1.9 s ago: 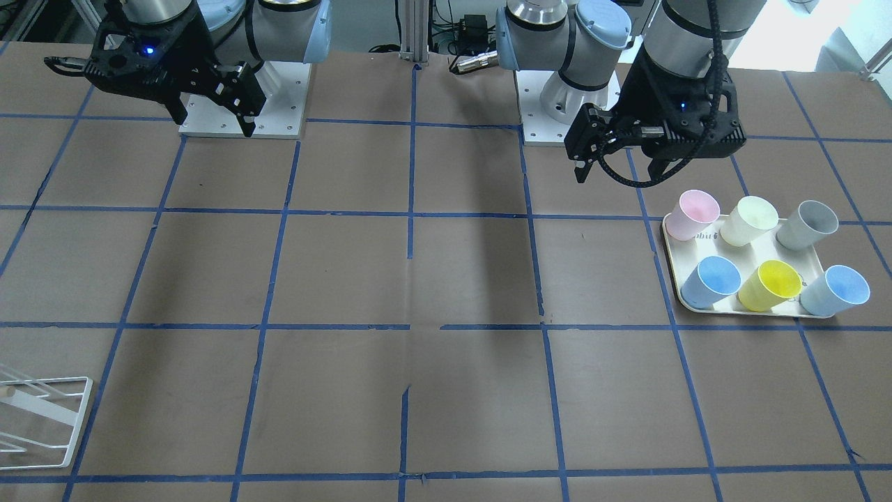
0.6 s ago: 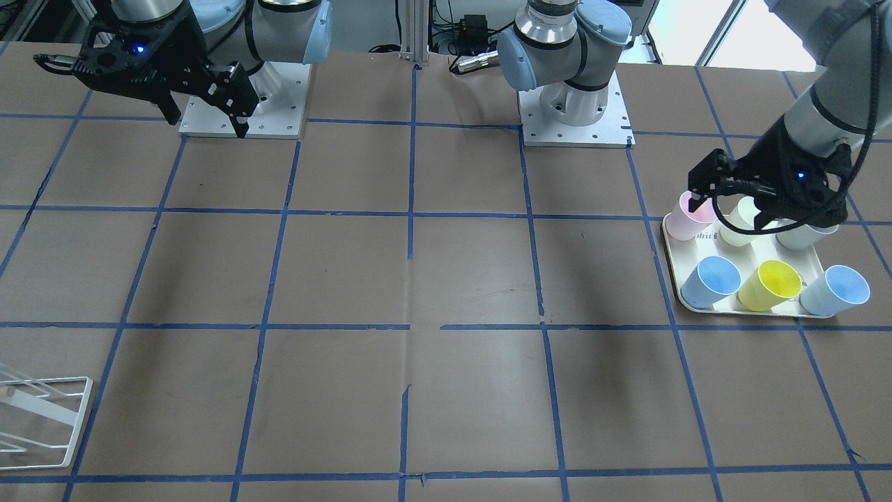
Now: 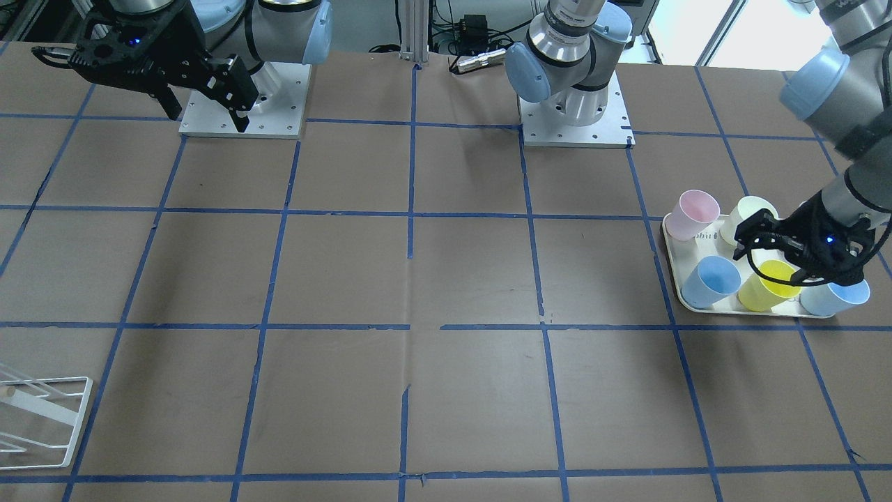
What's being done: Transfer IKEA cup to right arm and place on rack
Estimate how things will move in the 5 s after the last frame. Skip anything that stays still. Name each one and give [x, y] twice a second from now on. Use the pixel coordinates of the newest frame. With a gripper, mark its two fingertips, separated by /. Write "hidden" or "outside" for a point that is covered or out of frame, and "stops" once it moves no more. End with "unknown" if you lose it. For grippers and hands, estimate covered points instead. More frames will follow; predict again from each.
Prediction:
light blue cup: [711, 282] [711, 282] [711, 282] [711, 282] [711, 282] [710, 281] [659, 246] [597, 203] [539, 162] [484, 121] [430, 80]
robot's left gripper: [788, 280]/[736, 257] [782, 310]/[733, 284] [766, 313]/[720, 288] [753, 309]/[714, 287] [737, 301]/[720, 292] [728, 289]/[727, 288] [721, 266]/[719, 265] [624, 218]/[623, 217] [527, 151]/[527, 150] [457, 123]/[456, 121] [434, 100]/[434, 98]
robot's right gripper: [240, 128]/[180, 116] [283, 122]/[226, 120] [339, 92]/[290, 108] [374, 46]/[334, 87] [368, 26]/[350, 85] [363, 20]/[361, 81] [362, 20]/[367, 80] [362, 16]/[374, 81] [357, 36]/[371, 96] [349, 45]/[363, 103] [347, 71]/[362, 121]

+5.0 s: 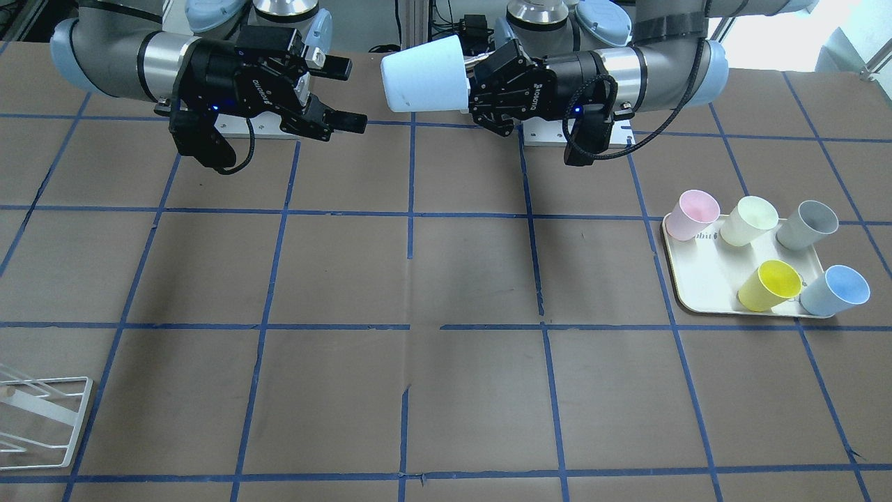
light blue cup: [425, 77] [418, 64] [412, 51] [411, 47] [412, 46] [400, 51] [366, 65] [328, 81] [240, 111] [153, 141] [78, 212]
robot's left gripper: [432, 98]/[432, 96] [420, 78]/[420, 76] [417, 71]/[417, 70] [417, 71]/[417, 69] [417, 70]/[417, 69] [417, 77]/[416, 63] [431, 95]/[431, 38] [462, 118]/[442, 69] [547, 179]/[502, 151] [614, 188]/[550, 173] [629, 190]/[561, 183]
robot's right gripper: [347, 72]/[363, 121] [354, 65]/[370, 107] [361, 34]/[375, 81] [372, 24]/[384, 72] [382, 35]/[389, 69] [382, 37]/[389, 69] [365, 45]/[374, 76] [305, 66]/[312, 94] [247, 65]/[234, 91] [163, 118]/[129, 129] [61, 187]/[12, 187]

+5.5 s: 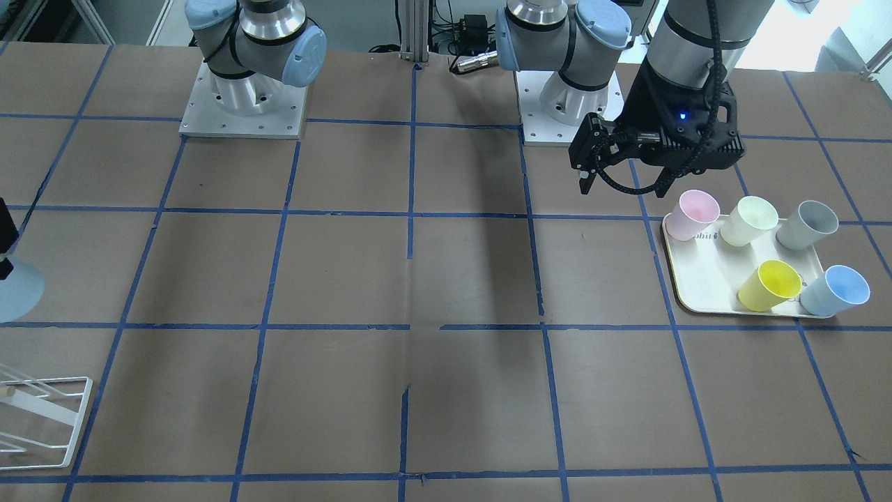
light blue cup: [11, 289] [7, 306] [3, 324] [0, 339] [3, 344] [7, 350] [14, 358] [20, 363] stops
robot's left gripper: [654, 195]/[585, 191] [665, 182]/[596, 178] [658, 175]/[590, 171] stops
robot's right gripper: [8, 263]/outside outside outside outside outside outside [8, 352]/outside [12, 354]/outside [17, 346]/outside [28, 285]/outside [118, 203]/[54, 197]

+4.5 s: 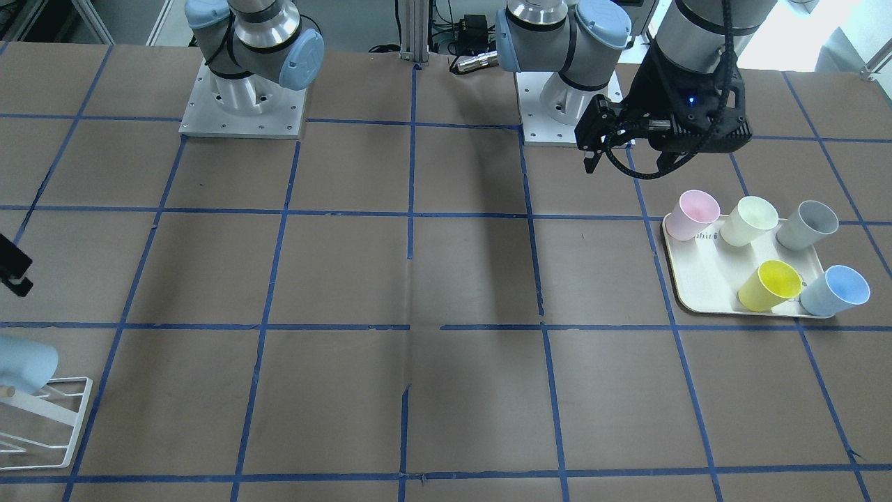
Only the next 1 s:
robot's right gripper: [25, 293]/outside [109, 207]/[45, 201] [230, 175]/[165, 170]

